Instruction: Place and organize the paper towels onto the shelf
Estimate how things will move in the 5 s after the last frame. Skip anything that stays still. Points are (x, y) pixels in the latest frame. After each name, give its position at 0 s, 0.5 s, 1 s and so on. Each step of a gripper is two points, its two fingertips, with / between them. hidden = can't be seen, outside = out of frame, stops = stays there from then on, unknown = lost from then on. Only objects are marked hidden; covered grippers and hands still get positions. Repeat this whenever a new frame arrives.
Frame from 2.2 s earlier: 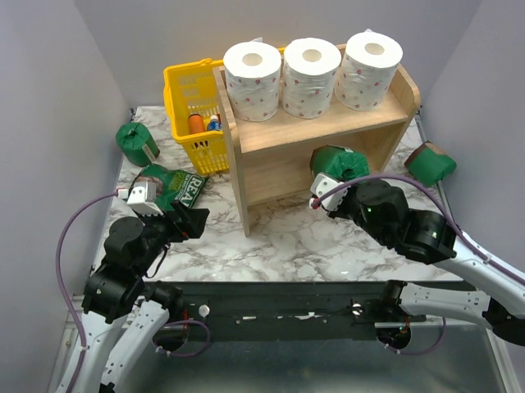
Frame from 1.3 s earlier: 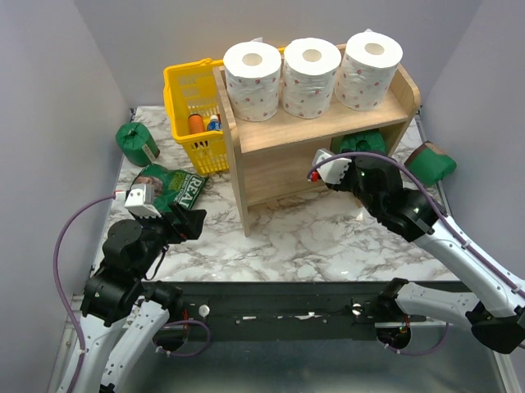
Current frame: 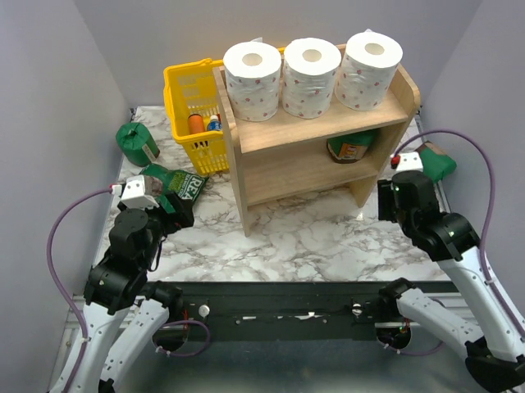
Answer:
green wrapped paper roll: (430, 164) (430, 164) (430, 164) (430, 164) (430, 164) (428, 161) (422, 157) (419, 156) (419, 156) (416, 155) (429, 152)
robot's right gripper: (382, 201)/(403, 200) (408, 200)/(428, 208) (434, 165)/(452, 184) (431, 163)/(446, 183) (431, 161)/(445, 181) (430, 154)/(442, 172) (420, 152)/(430, 166) (421, 151)/(429, 169) (419, 148)/(425, 166) (419, 153)/(421, 160) (429, 149)/(435, 155)

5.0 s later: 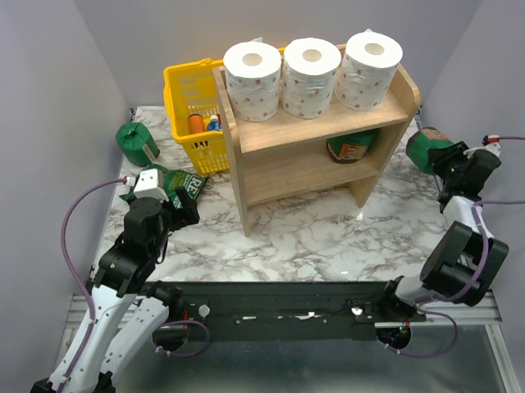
green wrapped paper roll: (430, 151) (428, 175) (415, 187) (391, 191) (370, 188) (349, 188) (326, 182) (311, 169) (312, 161) (312, 156) (313, 150)
robot's right gripper: (429, 150)/(435, 156) (432, 169)/(442, 174) (419, 193)/(431, 195) (389, 201)/(400, 197) (374, 200)/(384, 191) (360, 200)/(367, 190) (327, 199)/(332, 187) (315, 187)/(319, 174) (315, 180)/(318, 167) (312, 175)/(314, 163) (313, 168)/(317, 150)

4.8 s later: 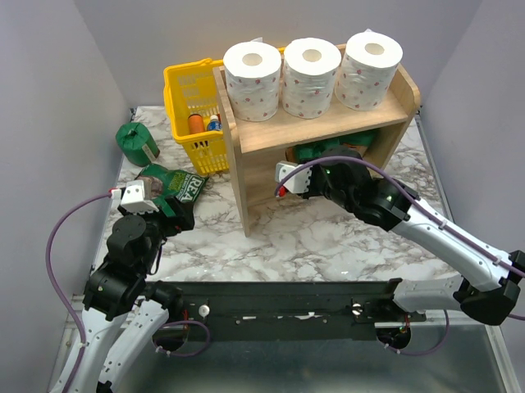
robot's left gripper: (162, 205)/(192, 200) (162, 205)/(192, 200) (160, 205)/(191, 199) (151, 165)/(181, 151) (114, 139)/(142, 126) (121, 124)/(147, 118) (125, 133)/(148, 128) (130, 139)/(151, 135) (132, 137)/(149, 134) (132, 136)/(151, 134) (128, 122)/(149, 119)
robot's right gripper: (313, 171)/(316, 157) (313, 163)/(318, 145) (312, 182)/(321, 159) (307, 228)/(325, 199) (324, 232)/(341, 203) (339, 227)/(360, 199) (331, 220)/(354, 194) (333, 219)/(357, 192) stops

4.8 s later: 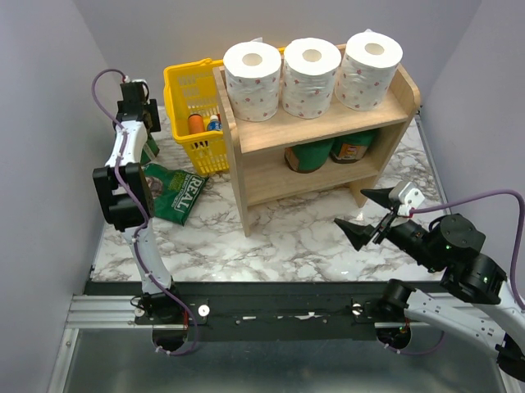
green wrapped paper roll: (137, 144) (137, 144) (137, 144) (137, 144) (134, 145) (130, 153) (163, 185) (202, 226) (227, 255) (248, 259) (267, 235)
robot's left gripper: (131, 129)/(151, 126) (124, 121)/(145, 118) (134, 136)/(153, 133) (135, 135)/(148, 133) (133, 136)/(144, 135) (122, 134)/(134, 131) (159, 173)/(171, 170) (203, 213)/(215, 213) (228, 247)/(239, 249) (253, 257)/(263, 265) (276, 239)/(285, 250)
robot's right gripper: (334, 216)/(359, 189) (334, 215)/(358, 188) (334, 215)/(359, 188) (332, 214)/(356, 187) (331, 214)/(356, 187) (335, 210)/(361, 182) (343, 215)/(367, 187) (350, 222)/(372, 194) (342, 222)/(364, 196) (344, 221)/(367, 197) (348, 222)/(371, 199)

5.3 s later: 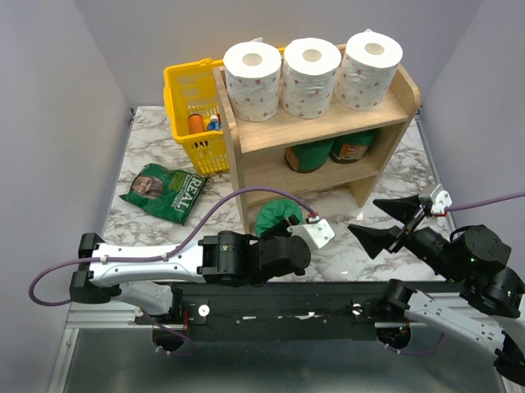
green wrapped paper roll: (278, 223) (282, 210) (285, 203) (286, 196) (276, 179) (269, 168) (267, 163) stops
robot's left gripper: (286, 228)/(293, 239) (289, 209)/(297, 221) (293, 203)/(301, 215) (296, 198)/(305, 209) (284, 179)/(293, 189) (279, 167)/(287, 177) (278, 160)/(288, 173) (274, 154)/(288, 172) (287, 154)/(312, 184) (287, 185)/(295, 196) (274, 170)/(281, 179)
robot's right gripper: (349, 222)/(372, 199) (349, 222)/(371, 200) (348, 223)/(371, 201) (348, 223)/(371, 202) (349, 224)/(371, 203) (351, 226)/(373, 204) (357, 227)/(379, 205) (357, 228)/(379, 206) (356, 228)/(379, 209) stops

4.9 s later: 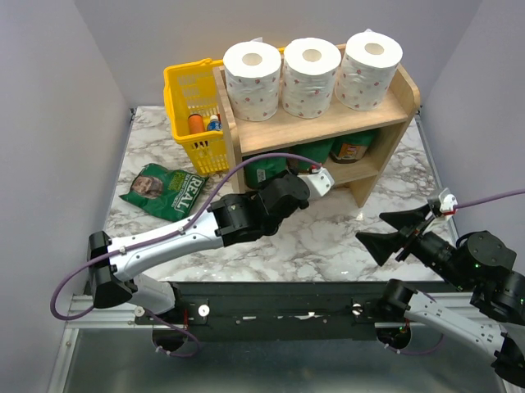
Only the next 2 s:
robot's left gripper: (277, 175)/(284, 185) (269, 166)/(280, 178) (279, 178)/(304, 209) (210, 180)/(240, 202) (205, 186)/(235, 207)
robot's right gripper: (357, 229)/(378, 213) (360, 228)/(381, 211) (363, 218)/(386, 209) (369, 214)/(392, 208) (369, 212)/(392, 206)

